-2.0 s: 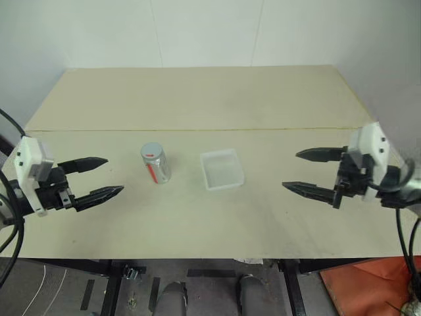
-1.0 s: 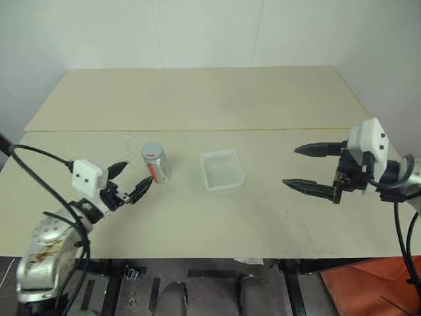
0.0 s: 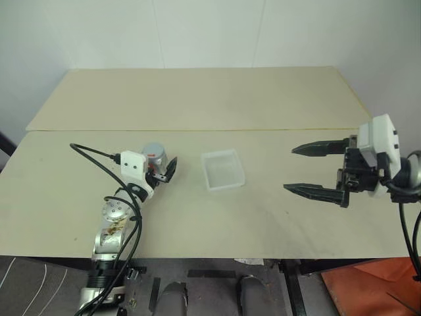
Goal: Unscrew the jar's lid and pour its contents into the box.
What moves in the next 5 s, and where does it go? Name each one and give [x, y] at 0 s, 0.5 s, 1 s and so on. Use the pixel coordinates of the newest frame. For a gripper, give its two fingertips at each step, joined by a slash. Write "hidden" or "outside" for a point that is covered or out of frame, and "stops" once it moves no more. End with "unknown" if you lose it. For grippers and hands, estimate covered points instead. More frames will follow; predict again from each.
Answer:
silver jar with red stripe: [157, 165] [166, 155] [181, 141] [209, 143] [214, 142] [208, 144] [194, 145] [196, 145] [198, 143] [201, 140] [193, 140]
grey lid with red mark: [154, 151] [163, 141] [179, 125] [208, 122] [213, 121] [206, 122] [192, 123] [194, 123] [197, 121] [200, 119] [192, 119]
left gripper: [151, 151]/[177, 157] [160, 144]/[180, 149] [182, 131]/[197, 140] [219, 133]/[225, 147] [226, 132]/[230, 148] [221, 134]/[224, 151] [209, 136]/[212, 153] [210, 135]/[212, 152] [212, 133]/[215, 149] [215, 131]/[217, 147] [207, 130]/[209, 146]
right gripper: [291, 151]/[283, 186] [290, 146]/[280, 181] [266, 128]/[253, 161] [227, 106]/[209, 133] [212, 108]/[199, 128] [199, 111]/[195, 132] [184, 112]/[191, 137] [209, 110]/[209, 141] [204, 106]/[194, 134] [198, 102]/[179, 126] [210, 107]/[191, 131]

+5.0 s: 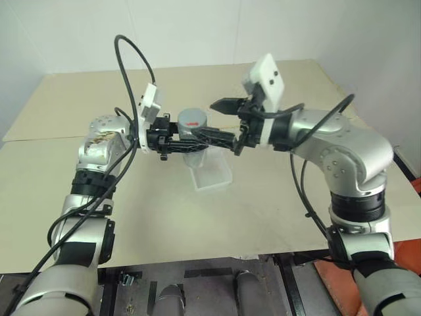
silver jar with red stripe: [193, 140] [193, 144] [204, 140] [200, 140] [195, 139] [195, 139] [198, 138] [199, 138] [196, 138] [197, 138] [199, 139]
grey lid with red mark: [192, 119] [192, 124] [203, 119] [199, 119] [194, 119] [194, 118] [196, 117] [197, 117] [194, 117] [195, 117] [197, 119]
left gripper: [207, 130]/[209, 146] [207, 134]/[209, 150] [216, 132]/[219, 147] [213, 131]/[215, 146] [208, 130]/[211, 145] [209, 129]/[212, 145] [211, 129]/[214, 144] [212, 129]/[214, 145] [209, 128]/[212, 144] [210, 129]/[213, 145] [213, 131]/[215, 147]
right gripper: [210, 107]/[191, 131] [237, 92]/[216, 114] [190, 98]/[170, 124] [212, 94]/[191, 117] [236, 89]/[214, 111] [230, 92]/[208, 114] [212, 96]/[191, 119] [203, 101]/[182, 126] [230, 95]/[210, 118] [226, 101]/[206, 124] [206, 104]/[187, 129]

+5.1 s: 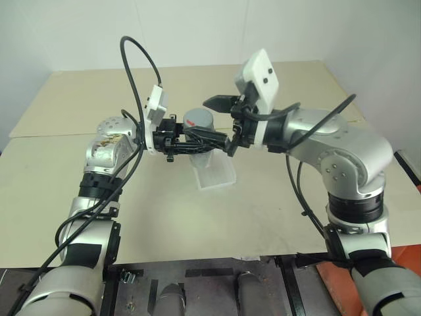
silver jar with red stripe: [199, 140] [193, 138] [185, 136] [183, 132] [206, 124] [225, 120] [219, 127] [179, 114] [162, 143] [158, 145] [158, 145]
grey lid with red mark: [198, 119] [223, 127] [254, 136] [279, 161] [285, 175] [289, 186] [289, 186] [287, 184] [282, 181] stops
left gripper: [213, 131]/[216, 147] [206, 129]/[209, 144] [197, 126]/[201, 140] [195, 123]/[200, 135] [218, 123]/[223, 127] [236, 125]/[241, 123] [227, 128]/[234, 129] [177, 102]/[194, 109] [155, 132]/[175, 137] [146, 145]/[167, 156] [130, 147]/[146, 169]
right gripper: [202, 104]/[183, 130] [225, 116]/[208, 135] [253, 128]/[240, 142] [273, 152]/[262, 162] [268, 153]/[255, 168] [263, 154]/[248, 173] [264, 151]/[248, 170] [267, 147]/[252, 169] [274, 145]/[259, 169] [278, 151]/[262, 174] [285, 156]/[269, 181]

